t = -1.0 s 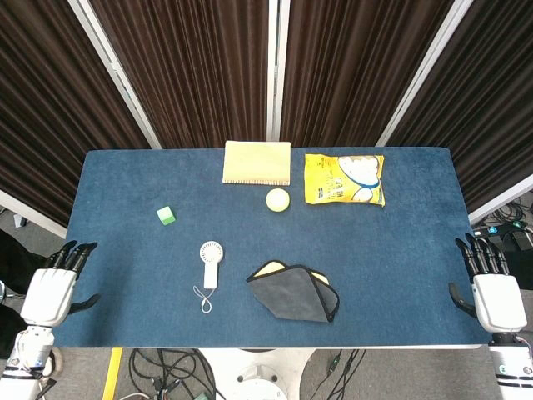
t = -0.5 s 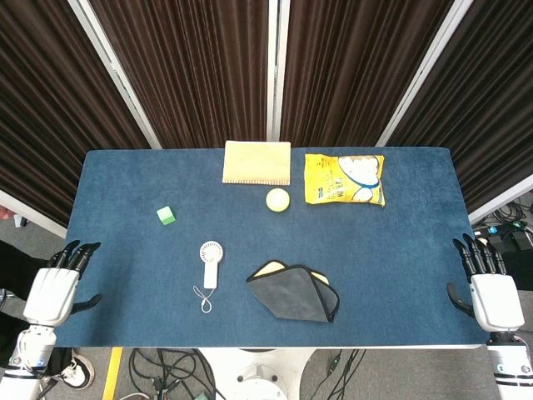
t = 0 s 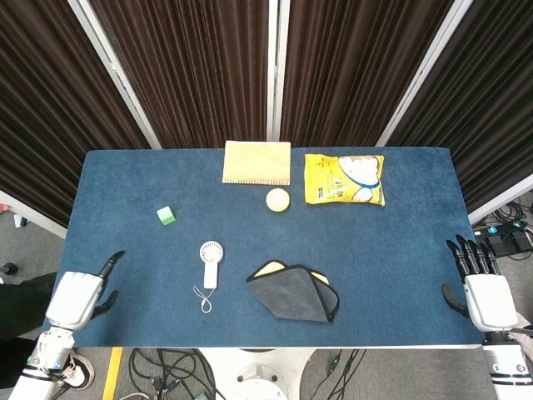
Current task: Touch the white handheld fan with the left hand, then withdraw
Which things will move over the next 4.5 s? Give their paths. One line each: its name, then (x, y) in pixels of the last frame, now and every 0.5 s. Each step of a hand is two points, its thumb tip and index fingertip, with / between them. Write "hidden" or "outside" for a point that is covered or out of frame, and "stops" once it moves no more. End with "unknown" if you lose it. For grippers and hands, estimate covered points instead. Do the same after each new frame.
left hand: (117, 291)/(125, 252) (167, 298)/(183, 267) (192, 294)/(212, 267) (196, 297)/(217, 269) (194, 294)/(213, 266) (193, 294)/(212, 265) (193, 294)/(212, 265) (186, 289)/(203, 260) (158, 289)/(166, 252) (128, 297)/(127, 248)

